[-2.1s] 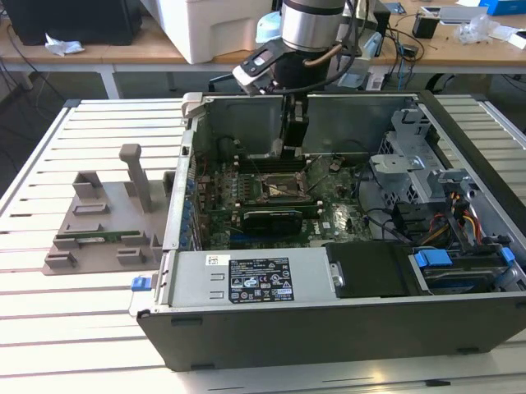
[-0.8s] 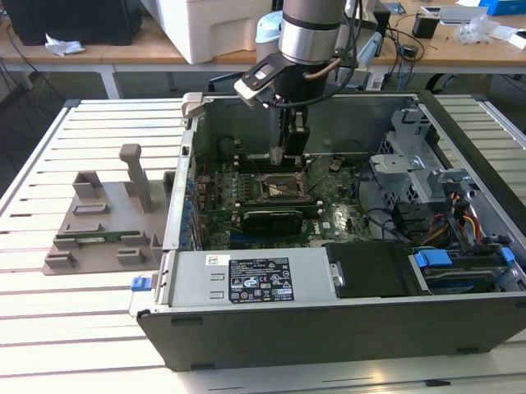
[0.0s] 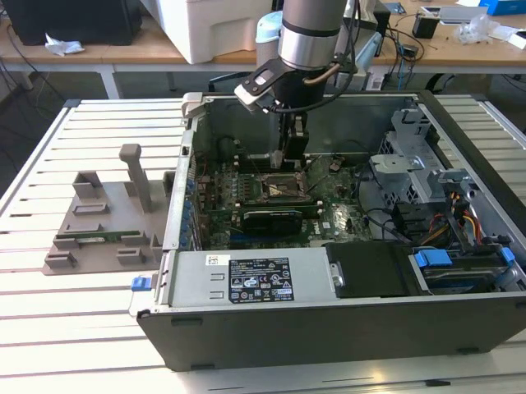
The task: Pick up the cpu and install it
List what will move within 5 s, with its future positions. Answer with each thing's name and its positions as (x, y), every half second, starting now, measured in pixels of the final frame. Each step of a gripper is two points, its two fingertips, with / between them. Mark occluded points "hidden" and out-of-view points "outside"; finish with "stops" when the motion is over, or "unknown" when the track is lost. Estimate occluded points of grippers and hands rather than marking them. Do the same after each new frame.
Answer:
square silver CPU: (283, 159) (283, 162) (283, 165) (283, 167) (282, 171) (282, 173) (282, 175) (282, 176) stops
gripper: (286, 169)/(284, 153) (286, 171)/(284, 155) (285, 172)/(283, 156) (286, 175)/(281, 159) (285, 179)/(281, 163) (285, 182)/(281, 166) (284, 183)/(281, 167) (284, 185)/(281, 169) stops

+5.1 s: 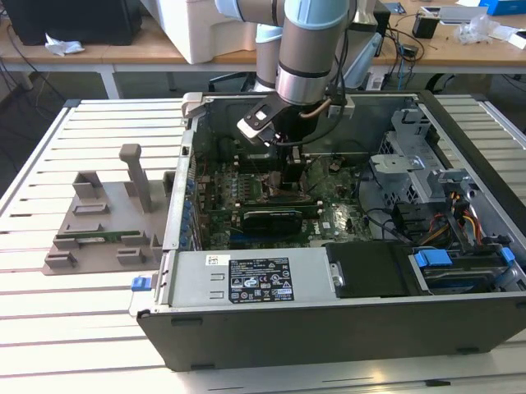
gripper: (284, 188)/(281, 172) (284, 191)/(280, 175) (284, 193)/(280, 177) (284, 194)/(280, 178) (284, 195)/(280, 179) (284, 195)/(280, 179) (284, 196)/(280, 177) (283, 194)/(280, 176) (283, 193)/(280, 175) (284, 188)/(280, 170) (283, 173)/(282, 164)

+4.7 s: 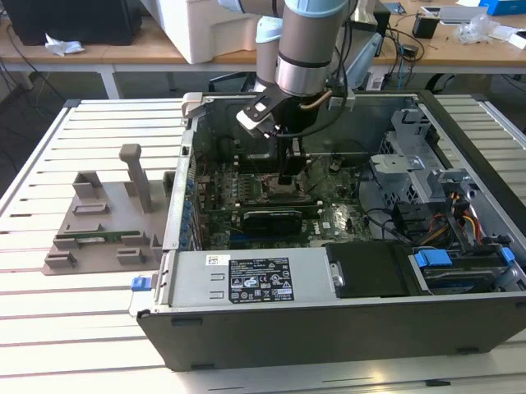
gripper: (284, 184)/(280, 165) (283, 166)/(282, 164) (283, 160)/(283, 159) (284, 158)/(283, 158) (284, 153)/(284, 153) (284, 153)/(284, 153) (284, 153)/(284, 153) (284, 153)/(284, 153) (299, 152)/(299, 152) (318, 152)/(317, 152) (334, 152)/(334, 152)

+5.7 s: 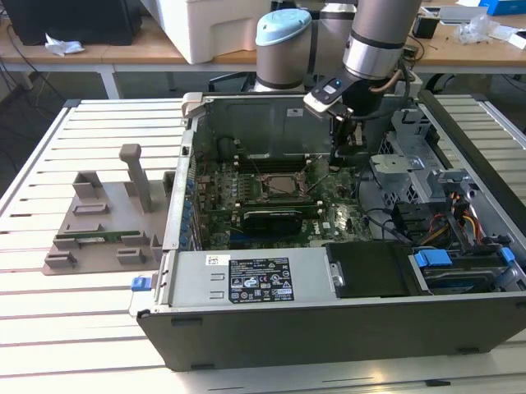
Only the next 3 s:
gripper: (334, 164)/(334, 164) (333, 169)/(333, 168) (330, 169)/(330, 169) (328, 169)/(328, 169) (325, 169)/(325, 169) (319, 170)/(319, 169) (314, 170)/(314, 170)

